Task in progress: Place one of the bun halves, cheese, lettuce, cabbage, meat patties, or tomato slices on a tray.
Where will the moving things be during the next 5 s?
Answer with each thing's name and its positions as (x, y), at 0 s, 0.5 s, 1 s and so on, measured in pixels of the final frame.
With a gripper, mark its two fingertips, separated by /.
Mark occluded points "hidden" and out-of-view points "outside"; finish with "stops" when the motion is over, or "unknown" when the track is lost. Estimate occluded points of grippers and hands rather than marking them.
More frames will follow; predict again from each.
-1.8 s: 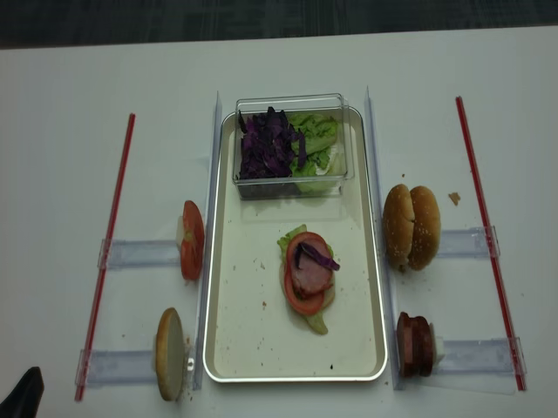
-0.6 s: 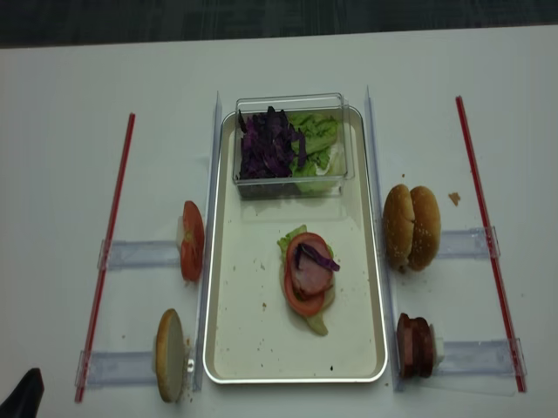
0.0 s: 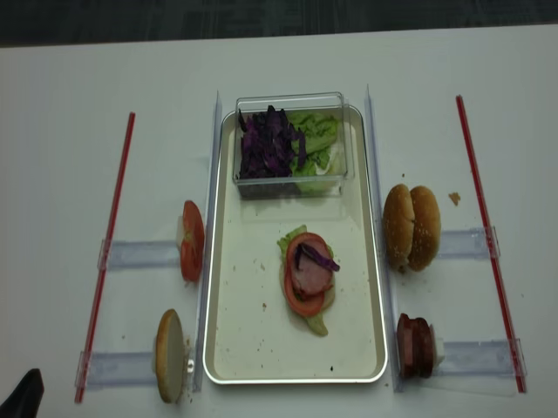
right gripper: outside outside outside outside (519, 212)/(556, 212) (510, 196)/(556, 196) (470, 195)/(527, 194) (417, 200)/(484, 197) (374, 215)/(444, 211) (362, 221)/(430, 216) (354, 225)/(419, 220)

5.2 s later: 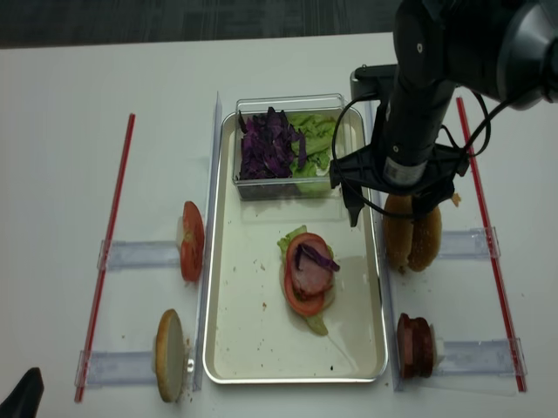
sesame bun top: (398, 226) (396, 227) (395, 227) (394, 227) (394, 228) (394, 228) (396, 221) (396, 209) (395, 202) (363, 202) (345, 198)
right gripper: (353, 226)/(418, 221) (352, 232)/(415, 226) (354, 237)/(412, 230) (367, 238)/(408, 232) (382, 236)/(402, 233) (386, 235)/(401, 233) (387, 227)/(404, 224) (388, 213)/(406, 210) (387, 207)/(404, 204) (356, 207)/(372, 207) (340, 201)/(356, 204)

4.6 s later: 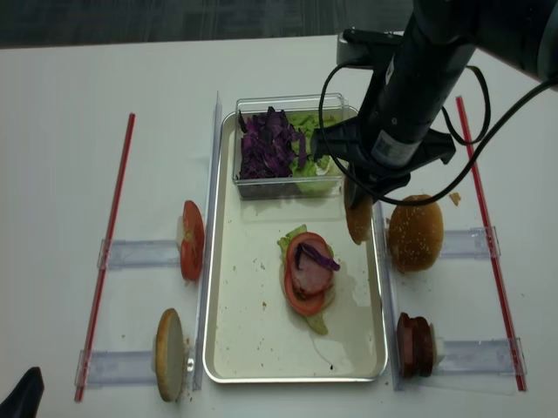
sesame bun top: (358, 202) (344, 198) (329, 194) (319, 192) (323, 195) (318, 199) (317, 221) (317, 231) (312, 243) (309, 253) (309, 257)
right gripper: (351, 207)/(368, 207) (339, 200)/(354, 204) (326, 194)/(341, 200) (317, 190)/(331, 199) (322, 192)/(333, 204) (318, 196)/(329, 209) (318, 217)/(329, 230) (317, 227)/(328, 240) (310, 240)/(321, 252) (309, 251)/(320, 262) (309, 256)/(320, 267)

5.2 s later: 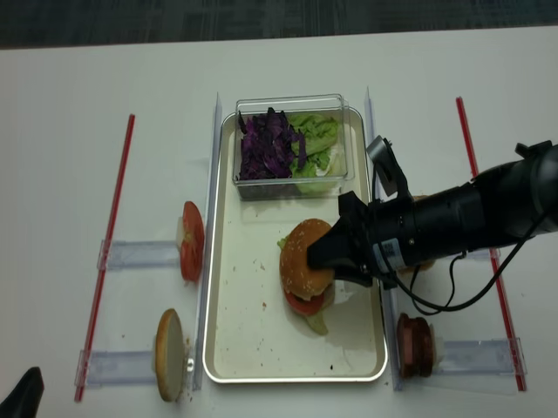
right gripper: (308, 258)/(319, 268) (305, 250)/(324, 271) (316, 240)/(333, 262) (327, 231)/(342, 252) (338, 222)/(351, 243) (340, 160)/(354, 183) (348, 130)/(365, 153) (360, 117)/(381, 138) (442, 163)/(488, 168) (502, 188)/(556, 185) (491, 187)/(556, 189)

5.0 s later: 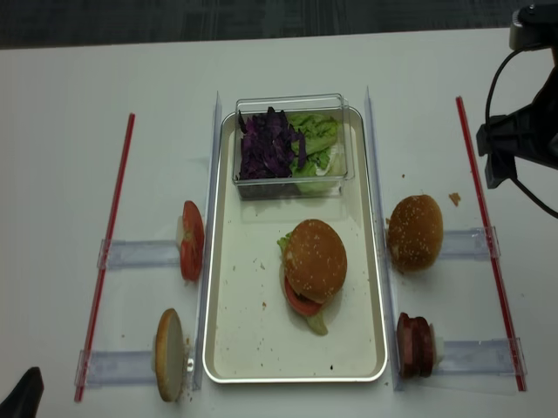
right gripper: (490, 187)/(556, 189) (506, 187)/(556, 187) (516, 229)/(556, 229) (529, 273)/(556, 273) (544, 317)/(556, 317) outside outside outside outside outside outside

